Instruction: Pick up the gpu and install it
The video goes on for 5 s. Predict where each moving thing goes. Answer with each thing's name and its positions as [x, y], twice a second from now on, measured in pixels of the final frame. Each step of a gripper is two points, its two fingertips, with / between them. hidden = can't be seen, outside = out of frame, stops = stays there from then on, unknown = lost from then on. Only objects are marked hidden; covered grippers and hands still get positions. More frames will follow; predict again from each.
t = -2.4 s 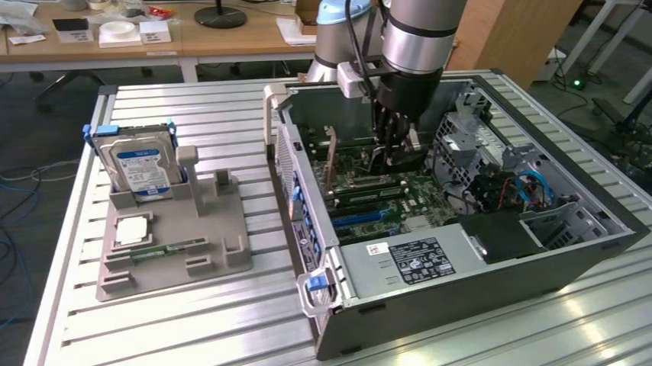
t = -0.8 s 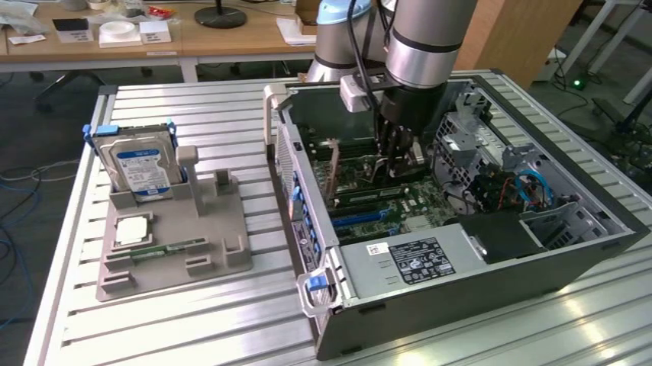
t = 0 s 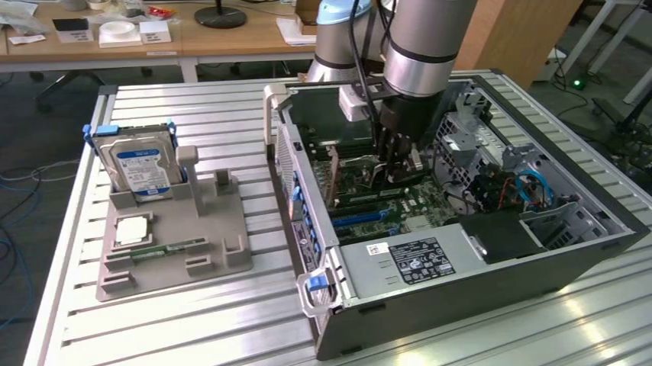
graphics card: [380, 173] [377, 175] [375, 177] [374, 178] [373, 179] [373, 179] [371, 182] [369, 184] [367, 186] stops
gripper: [382, 179]/[387, 187] [379, 181]/[383, 190] [378, 183]/[382, 191] [378, 185]/[383, 193] [378, 185]/[382, 193] [378, 185]/[383, 193] [377, 188]/[381, 196] [375, 190]/[379, 199] stops

